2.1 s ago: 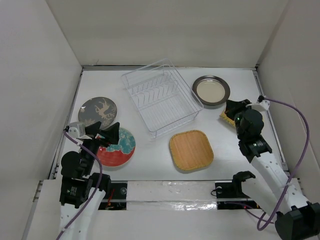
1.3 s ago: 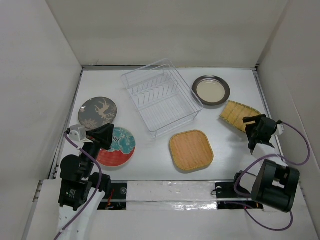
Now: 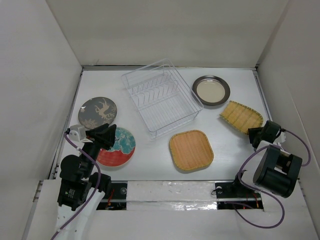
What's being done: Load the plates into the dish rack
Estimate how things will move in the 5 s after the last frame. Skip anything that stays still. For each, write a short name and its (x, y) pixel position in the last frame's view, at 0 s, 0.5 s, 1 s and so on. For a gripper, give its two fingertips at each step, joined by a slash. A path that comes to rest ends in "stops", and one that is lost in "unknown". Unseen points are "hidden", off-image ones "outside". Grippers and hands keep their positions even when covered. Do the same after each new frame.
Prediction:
yellow fan-shaped bamboo plate: (242, 118) (232, 87) (209, 58) (178, 62) (175, 67) (170, 72) (171, 74) stops
cream plate with dark metallic rim: (211, 91) (211, 91) (211, 91) (211, 91) (211, 91) (211, 91) (211, 91) (211, 91) (211, 91) (209, 77) (189, 53)
robot's right gripper: (250, 129)/(250, 133) (265, 117)/(265, 118) (213, 53)/(214, 53) (190, 57)/(191, 57) (184, 59)/(186, 59) (175, 71)/(181, 69) (182, 69)/(195, 69) (224, 91)/(233, 97) (219, 95)/(221, 100) (229, 99)/(229, 99) (196, 46)/(196, 46)

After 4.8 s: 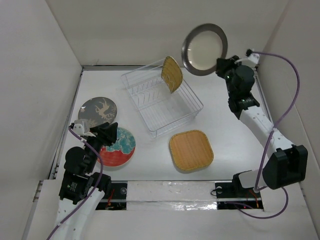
cream plate with dark metallic rim: (205, 49) (159, 59) (162, 71) (161, 77) stops
orange square woven plate: (191, 151) (191, 151) (191, 151) (191, 151) (191, 151) (191, 151) (188, 151) (174, 150) (160, 133) (155, 64) (154, 70)
robot's right gripper: (218, 59)/(218, 59) (172, 56)/(172, 56) (172, 63)/(172, 63) (170, 74)/(170, 74) (175, 67)/(185, 66) (205, 125)/(215, 129) (196, 143)/(201, 146) (192, 149)/(192, 149) (171, 119)/(171, 119) (159, 55)/(160, 55) (157, 67)/(159, 67)

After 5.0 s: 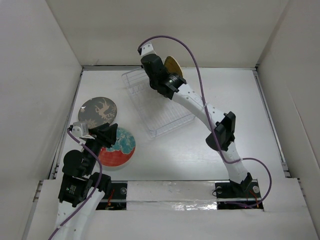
orange square woven plate: (154, 71) (158, 74) (157, 76) stops
red and teal plate: (115, 147) (115, 147) (115, 147) (115, 147) (115, 147) (115, 147) (114, 149) (124, 142) (139, 97) (147, 73) (149, 73)
robot's right gripper: (158, 67)/(159, 67) (160, 68)/(161, 68) (157, 70)/(158, 69) (153, 73)/(164, 69) (142, 97)/(142, 97) (132, 155)/(142, 153) (126, 155)/(126, 155) (139, 157)/(139, 157) (154, 99)/(154, 99) (159, 72)/(159, 72) (159, 67)/(159, 67)

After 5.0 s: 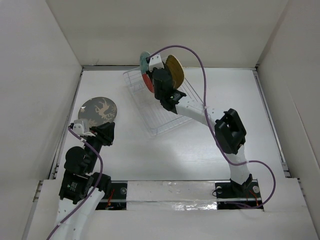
red and teal plate: (149, 73) (152, 74) (149, 81) stops
grey reindeer plate: (98, 113) (98, 113) (98, 113) (98, 113) (98, 113) (98, 113) (98, 111) (100, 115) (99, 109) (105, 104) (118, 99)
robot's left gripper: (110, 122)/(113, 122) (110, 122)/(114, 122) (108, 122)/(116, 120) (109, 119)/(112, 116) (103, 129)/(108, 118) (92, 136)/(94, 125) (98, 126)/(98, 123) (99, 129)/(99, 127) (94, 123)/(95, 122) (96, 118)/(96, 117) (106, 115)/(106, 114)
robot's right gripper: (159, 67)/(159, 66) (162, 66)/(163, 65) (155, 77)/(156, 76) (151, 72)/(165, 68) (168, 76)/(168, 75) (168, 78)/(170, 78) (170, 79)/(172, 78) (170, 81)/(172, 80) (157, 89)/(160, 86) (137, 97)/(144, 91) (132, 94)/(140, 89)

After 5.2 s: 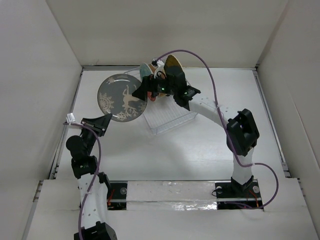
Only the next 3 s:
grey reindeer plate: (122, 97) (127, 95) (135, 85) (143, 68) (141, 82) (140, 86) (140, 86)
robot's left gripper: (110, 114)/(110, 113) (111, 113)/(112, 112) (98, 110)/(110, 104) (104, 114)/(119, 111) (106, 118)/(121, 115) (105, 118)/(121, 115) (104, 115)/(120, 112)
robot's right gripper: (132, 94)/(141, 89) (139, 93)/(139, 93) (148, 79)/(148, 79) (154, 57)/(155, 56) (146, 79)/(147, 79) (135, 85)/(144, 81) (155, 77)/(173, 72)

